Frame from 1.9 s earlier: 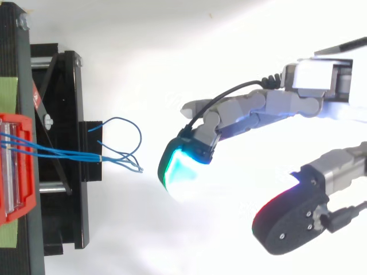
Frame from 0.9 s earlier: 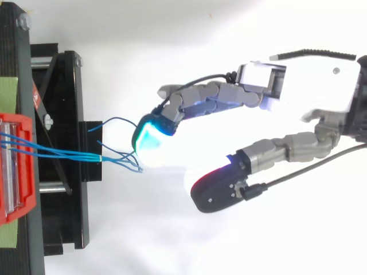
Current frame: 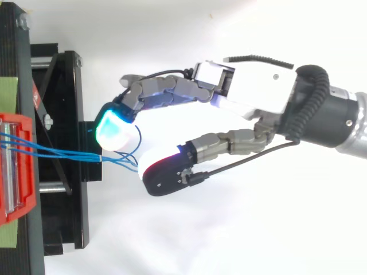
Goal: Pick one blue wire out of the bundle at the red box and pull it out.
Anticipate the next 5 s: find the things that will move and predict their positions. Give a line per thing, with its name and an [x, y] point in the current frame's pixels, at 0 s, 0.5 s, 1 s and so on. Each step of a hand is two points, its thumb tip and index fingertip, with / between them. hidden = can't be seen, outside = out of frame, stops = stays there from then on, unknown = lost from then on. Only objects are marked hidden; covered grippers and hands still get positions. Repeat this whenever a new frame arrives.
single blue wire: [92, 156] [91, 158] [99, 158] [102, 153] [103, 148] [105, 144] [109, 137] [109, 135] [115, 136] [119, 137] [122, 135]
bundle of blue wires: [79, 157] [79, 160] [85, 159] [88, 155] [89, 151] [91, 146] [94, 141] [95, 139] [100, 141] [102, 141] [105, 140]
robot hand: [144, 172]/[112, 143] [122, 191]/[95, 163] [111, 187]/[97, 170] [108, 176]/[99, 165] [107, 168]/[100, 162] [104, 162]/[97, 157] [104, 156]/[97, 150] [107, 154]/[102, 147] [112, 158]/[108, 148] [116, 165]/[113, 149] [115, 157]/[117, 148]

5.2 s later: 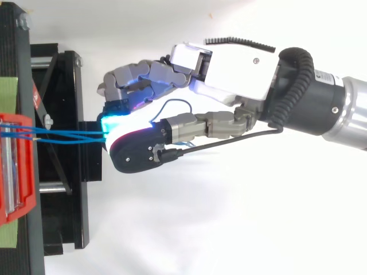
robot hand: [111, 146]/[117, 146] [114, 151]/[119, 146] [117, 156]/[120, 144] [120, 161]/[119, 143] [114, 148]/[119, 141] [108, 132]/[118, 140] [111, 141]/[119, 140] [113, 148]/[119, 141] [114, 151]/[120, 143] [116, 154]/[120, 142] [117, 155]/[120, 139]

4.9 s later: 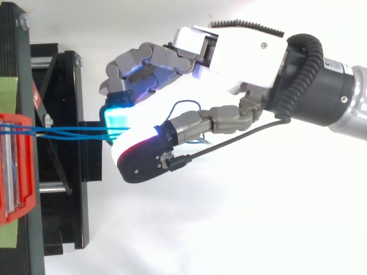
robot hand: [117, 155]/[120, 139] [118, 158]/[120, 138] [124, 166]/[119, 139] [122, 161]/[119, 138] [117, 152]/[119, 137] [114, 146]/[120, 136] [114, 144]/[120, 136] [113, 144]/[120, 136] [113, 143]/[120, 136] [113, 143]/[120, 136] [116, 150]/[120, 137]

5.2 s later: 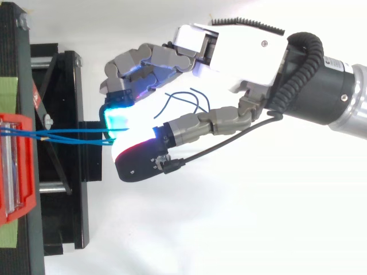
single blue wire: [126, 130] [125, 129] [125, 130] [125, 130] [125, 130] [126, 129] [131, 129] [134, 129] [143, 125] [148, 122] [148, 122]
bundle of blue wires: [114, 142] [112, 143] [94, 149] [76, 156] [72, 156] [76, 154] [78, 152] [78, 152] [76, 153] stops
robot hand: [117, 152]/[120, 138] [118, 155]/[118, 137] [120, 159]/[118, 138] [123, 164]/[118, 139] [119, 155]/[117, 138] [111, 138]/[116, 135] [109, 133]/[119, 133] [112, 134]/[122, 133] [123, 131]/[133, 129] [130, 129]/[140, 126] [130, 129]/[140, 125]

